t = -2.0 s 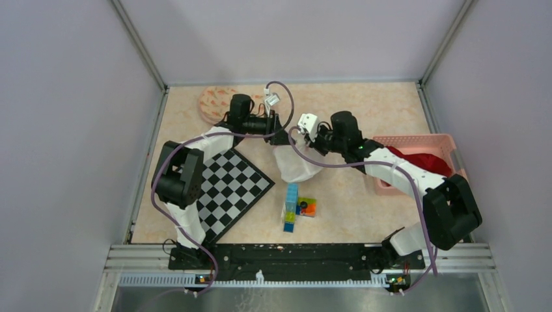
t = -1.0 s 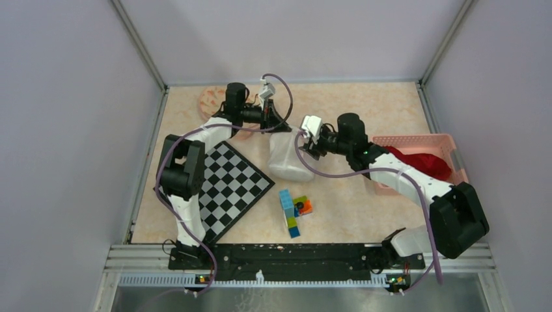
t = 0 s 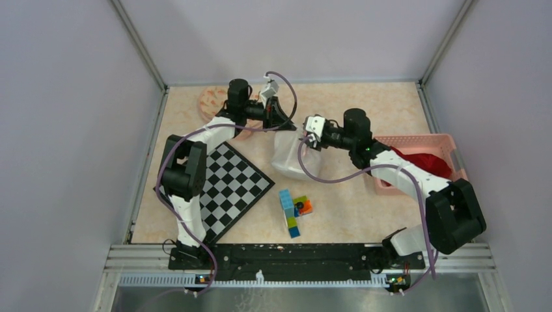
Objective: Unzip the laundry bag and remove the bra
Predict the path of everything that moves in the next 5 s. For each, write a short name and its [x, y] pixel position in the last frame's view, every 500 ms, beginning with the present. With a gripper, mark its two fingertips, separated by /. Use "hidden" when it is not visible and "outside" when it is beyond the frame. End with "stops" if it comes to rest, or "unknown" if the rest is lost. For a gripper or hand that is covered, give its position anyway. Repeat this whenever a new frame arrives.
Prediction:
robot's left gripper: [296, 128]/[296, 128] [295, 127]/[295, 129] [297, 124]/[296, 128] [295, 128]/[294, 136] [290, 125]/[290, 136] [291, 128]/[291, 142] [295, 139]/[295, 140] [296, 138]/[296, 138] [297, 132]/[297, 135] stops
robot's right gripper: [300, 137]/[303, 124] [301, 129]/[301, 129] [301, 135]/[302, 135] [300, 139]/[301, 138] [304, 139]/[304, 139] [303, 141]/[304, 141] [302, 143]/[303, 140] [303, 142]/[305, 133] [304, 137]/[304, 136] stops

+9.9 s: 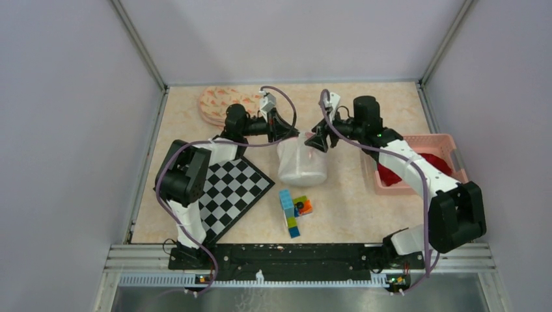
robot's right gripper: [306, 142]/[312, 131] [307, 128]/[310, 126] [304, 130]/[306, 129] [305, 128]/[307, 128] [305, 129]/[307, 129] [308, 128]/[308, 128] [314, 126]/[314, 126] [316, 122]/[318, 122] [311, 129]/[313, 129] [308, 130]/[310, 130] [305, 132]/[307, 131]

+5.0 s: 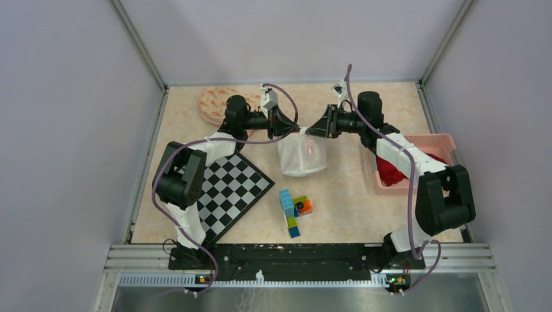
white mesh laundry bag: [302, 153] [302, 153] [303, 153] [304, 152] [299, 136] [295, 148] stops
robot's left gripper: [301, 129]/[301, 129] [301, 128]/[301, 128] [300, 128]/[300, 128] [299, 128]/[299, 128] [303, 113]/[303, 113] [295, 129]/[294, 139] [299, 134]/[298, 146] [302, 143]/[302, 146] [299, 144]/[299, 144] [292, 135]/[292, 139] [296, 134]/[297, 145]
robot's right gripper: [306, 132]/[307, 131] [308, 130]/[308, 130] [311, 128]/[311, 128] [316, 127]/[316, 127] [318, 122]/[318, 122] [307, 137]/[307, 137] [306, 138]/[306, 138] [306, 140]/[306, 140] [313, 138]/[313, 138] [317, 133]/[317, 133] [310, 134]/[311, 134]

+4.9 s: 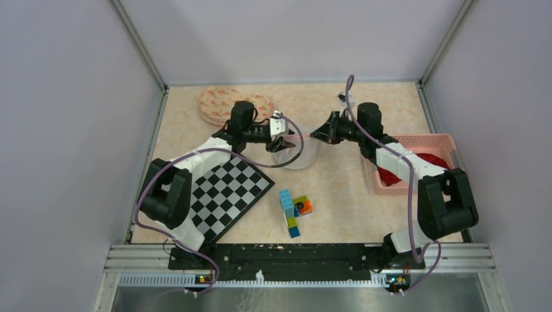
robot's left gripper: [295, 134]/[296, 145] [300, 131]/[301, 140] [299, 137]/[299, 137] [290, 134]/[290, 134] [295, 132]/[296, 142] [301, 138]/[301, 138] [297, 136]/[297, 136] [295, 134]/[295, 137] [295, 133]/[296, 144] [302, 138]/[302, 142] [298, 139]/[298, 139]

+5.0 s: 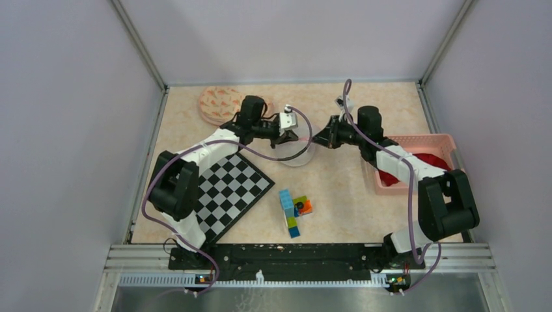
robot's right gripper: [312, 139]/[312, 139] [318, 136]/[318, 136] [312, 139]/[312, 139] [312, 139]/[312, 139] [320, 136]/[320, 136] [319, 137]/[319, 137] [314, 140]/[314, 140] [313, 140]/[314, 140] [323, 136]/[324, 136] [321, 137]/[321, 137] [313, 139]/[313, 139]

